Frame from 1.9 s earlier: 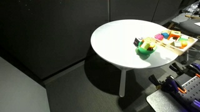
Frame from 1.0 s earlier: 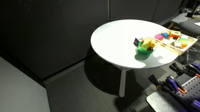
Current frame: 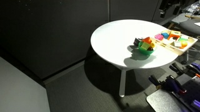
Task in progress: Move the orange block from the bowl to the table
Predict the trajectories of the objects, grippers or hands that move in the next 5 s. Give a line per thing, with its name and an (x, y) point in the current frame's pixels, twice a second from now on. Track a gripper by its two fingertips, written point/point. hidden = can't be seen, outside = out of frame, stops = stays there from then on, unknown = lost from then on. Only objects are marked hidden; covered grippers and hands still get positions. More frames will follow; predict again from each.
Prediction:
gripper: (175, 15)/(163, 18) (172, 15)/(161, 18) (173, 16)/(161, 19) (168, 18)/(156, 20) (161, 23)/(151, 25) (157, 26)/(147, 28) (155, 31)/(145, 33) (153, 35)/(144, 36) (152, 36)/(143, 38) (152, 37)/(143, 39) (152, 38)/(142, 40)

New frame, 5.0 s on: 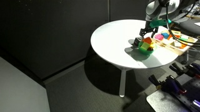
orange block: (147, 41) (148, 41) (148, 38) (148, 34) (148, 29) (150, 25) (152, 26) (153, 28) (152, 35) (151, 41) (151, 41)
gripper: (152, 38)/(142, 40) (150, 39)/(143, 41) (149, 38)/(144, 39) (150, 33)/(144, 34) (150, 27)/(145, 28) (152, 24)/(146, 24) (156, 24)/(149, 24) (155, 27)/(149, 27) (155, 29)/(147, 30) (156, 28)/(146, 29) (154, 25)/(145, 26)

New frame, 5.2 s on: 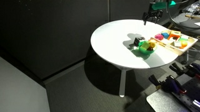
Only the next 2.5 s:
gripper: (155, 24)/(145, 25) (160, 22)/(149, 24) (163, 21)/(152, 23) (166, 18)/(155, 20) (170, 10)/(158, 13) (178, 5)/(166, 8)

